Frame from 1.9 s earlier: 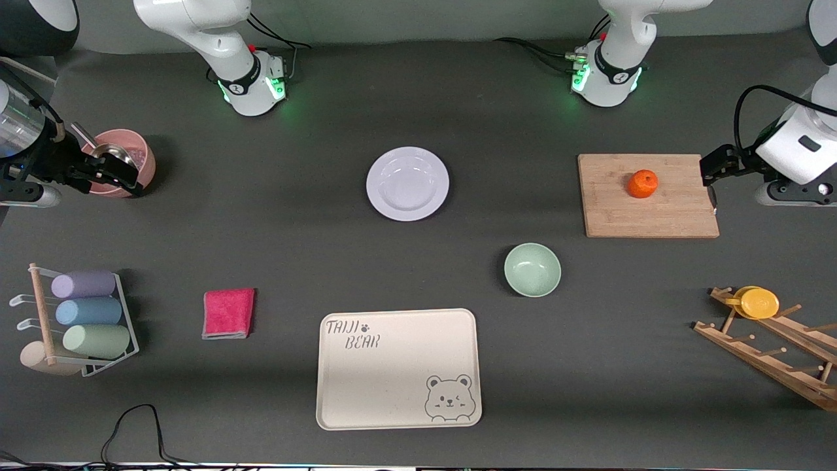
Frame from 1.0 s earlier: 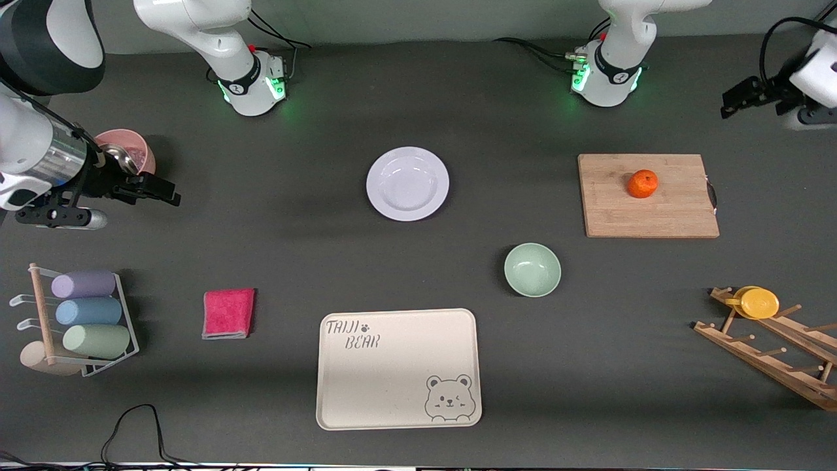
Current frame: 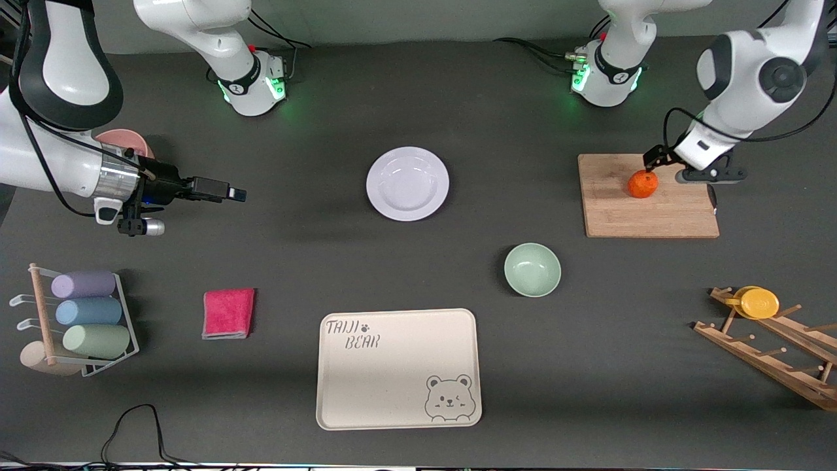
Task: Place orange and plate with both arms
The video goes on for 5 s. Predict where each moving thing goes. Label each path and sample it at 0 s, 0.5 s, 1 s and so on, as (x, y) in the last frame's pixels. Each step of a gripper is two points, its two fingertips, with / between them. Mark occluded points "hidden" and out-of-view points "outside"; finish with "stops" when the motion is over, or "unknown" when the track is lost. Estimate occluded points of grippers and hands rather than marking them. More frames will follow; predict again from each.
orange: (642, 184) (642, 184) (642, 184) (646, 185) (664, 185) (728, 157) (728, 149) (679, 149) (550, 162) (456, 175) (426, 173)
robot's left gripper: (649, 169)/(685, 168) (632, 184)/(666, 183) (629, 186)/(662, 186) (633, 188)/(656, 187) (653, 188)/(679, 188) (710, 159)/(746, 159) (727, 144)/(768, 144) (670, 148)/(708, 147) (535, 167)/(567, 161) (446, 179)/(474, 170) (405, 180)/(429, 173)
robot's right gripper: (223, 198)/(245, 197) (238, 189)/(257, 189) (257, 189)/(272, 188) (270, 192)/(283, 189) (279, 190)/(287, 186) (292, 193)/(298, 186) (318, 194)/(325, 185) (321, 197)/(328, 186) (322, 198)/(329, 188) (327, 199)/(334, 189) (337, 198)/(344, 188)

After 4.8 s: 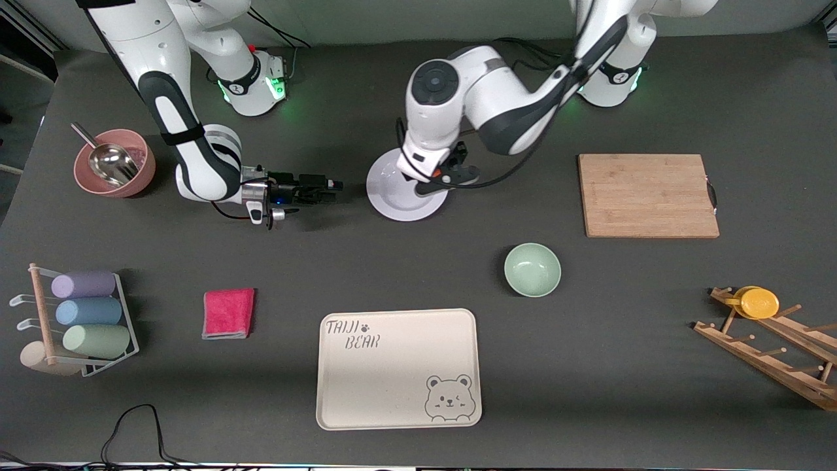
orange: (426, 173) hidden hidden hidden hidden (411, 187) (411, 187) (413, 187) (416, 189) (417, 191) (418, 197)
robot's left gripper: (418, 178)/(444, 171) (399, 186)/(422, 179) (396, 186)/(418, 179) (391, 189)/(422, 179) (428, 212)/(463, 201) (535, 234)/(579, 225) (662, 226)/(714, 222) (733, 205)/(788, 198) (726, 189)/(784, 185) (705, 199)/(759, 197) (703, 200)/(757, 199)
robot's right gripper: (336, 197)/(343, 187) (341, 198)/(348, 188) (351, 199)/(359, 188) (355, 198)/(365, 188) (359, 198)/(368, 188) (368, 193)/(379, 182) (373, 194)/(380, 187) (377, 192)/(378, 191) stops

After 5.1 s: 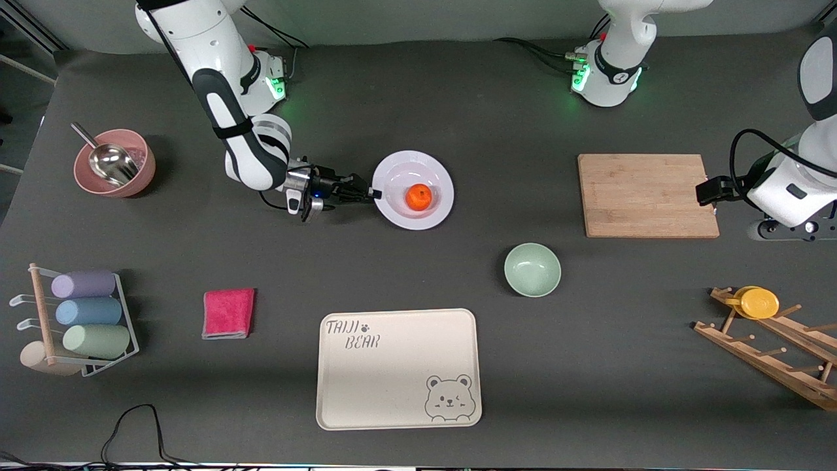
orange: (418, 198) (422, 199) (429, 215) (429, 262) (424, 322) (414, 354) (408, 367) stops
pale lavender plate: (413, 190) (417, 191) (424, 207) (426, 252) (421, 311) (411, 343) (405, 357) (402, 358) stops
robot's right gripper: (380, 196)/(381, 196) (383, 197)/(383, 196) (387, 211)/(387, 210) (383, 254)/(383, 254) (375, 313)/(375, 313) (359, 350)/(359, 350) (364, 361)/(364, 362) (363, 361)/(363, 361) (359, 362)/(359, 362) (355, 358)/(360, 360) (343, 351)/(358, 355)

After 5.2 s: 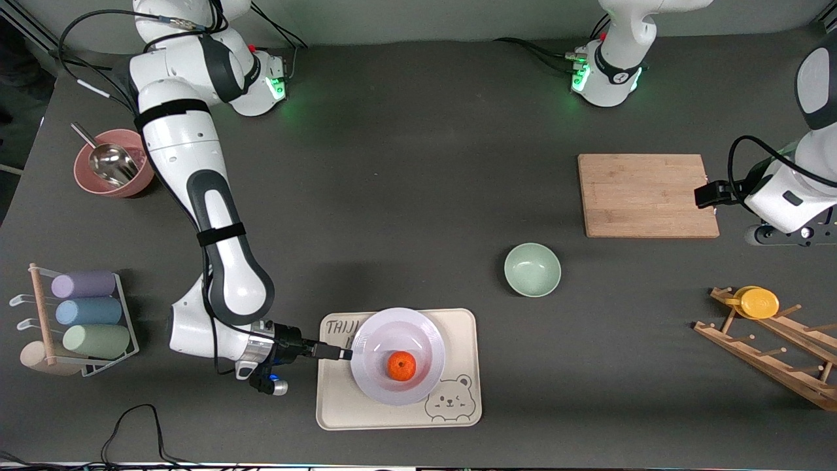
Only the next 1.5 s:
robot's right gripper: (330, 351)/(350, 356) (276, 344)/(306, 344) (201, 296)/(237, 293) (137, 240)/(181, 235)

